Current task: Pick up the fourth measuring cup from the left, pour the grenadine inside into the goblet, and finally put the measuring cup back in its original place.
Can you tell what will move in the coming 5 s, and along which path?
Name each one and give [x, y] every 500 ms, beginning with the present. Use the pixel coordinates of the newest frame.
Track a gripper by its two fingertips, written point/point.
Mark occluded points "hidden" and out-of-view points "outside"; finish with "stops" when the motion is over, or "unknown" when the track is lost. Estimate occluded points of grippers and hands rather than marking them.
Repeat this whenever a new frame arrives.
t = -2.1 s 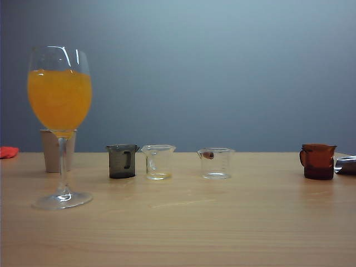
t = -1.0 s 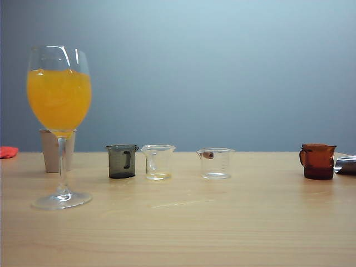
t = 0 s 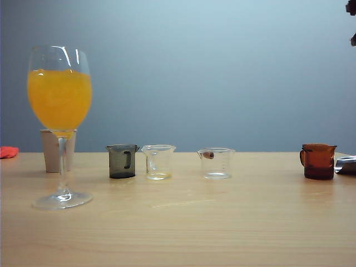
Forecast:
robot's right gripper: [355, 40]/[355, 40] outside [342, 113]/outside [330, 150]/outside [314, 157]/[342, 159] [302, 164]/[329, 163] [298, 162]/[324, 161] [297, 161]/[323, 160] [293, 159]/[319, 158] [291, 165]/[317, 164] [293, 165]/[316, 164]

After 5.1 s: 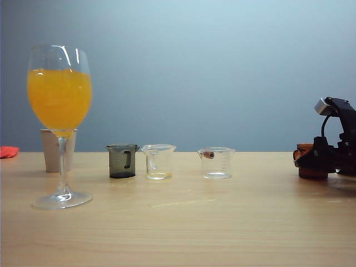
amber measuring cup: [313, 161] [312, 161] [297, 115] [273, 60] [216, 15] [153, 8] [102, 17] [94, 28] [82, 29] [79, 28] [79, 27]
robot's right gripper: [296, 164]/[313, 164] [298, 164]/[312, 164] [296, 123]/[311, 125] [260, 61]/[276, 65] [203, 7]/[220, 15] [137, 3]/[155, 13] [87, 13]/[109, 19] [80, 30]/[99, 27] [65, 40]/[81, 29] [71, 37]/[82, 21] [73, 39]/[80, 19]

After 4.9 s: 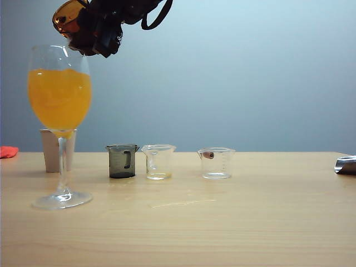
amber measuring cup: [79, 27] [79, 27] [74, 24] [73, 23] [73, 21] [69, 21] [71, 22] [73, 24] [74, 25] [66, 21] [66, 20]
robot's right gripper: [72, 38]/[81, 20] [74, 40]/[80, 19] [65, 37]/[70, 14] [70, 39]/[72, 15] [71, 39]/[71, 14] [69, 38]/[66, 11] [72, 38]/[67, 11] [76, 39]/[67, 10] [77, 39]/[66, 10] [68, 33]/[57, 4] [67, 31]/[56, 1]

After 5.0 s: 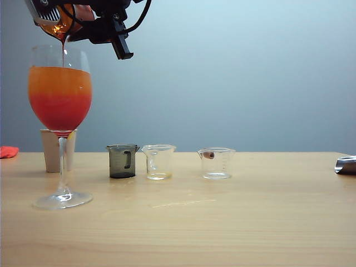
amber measuring cup: [66, 20] [65, 20] [65, 20] [62, 19] [84, 11] [123, 3] [184, 3] [241, 33] [292, 103] [289, 152] [282, 161]
robot's right gripper: [67, 31]/[56, 1] [67, 31]/[56, 1] [67, 30]/[56, 1] [66, 30]/[57, 1] [67, 35]/[73, 12] outside outside [233, 34]/[250, 37] [278, 103]/[297, 102] [274, 153]/[293, 152] [265, 164]/[293, 163]

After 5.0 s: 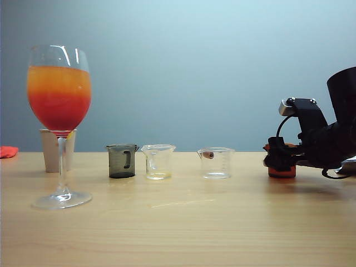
robot's right gripper: [265, 164]/[293, 163] [267, 165]/[298, 165] [301, 79]/[302, 80] outside outside outside outside stops

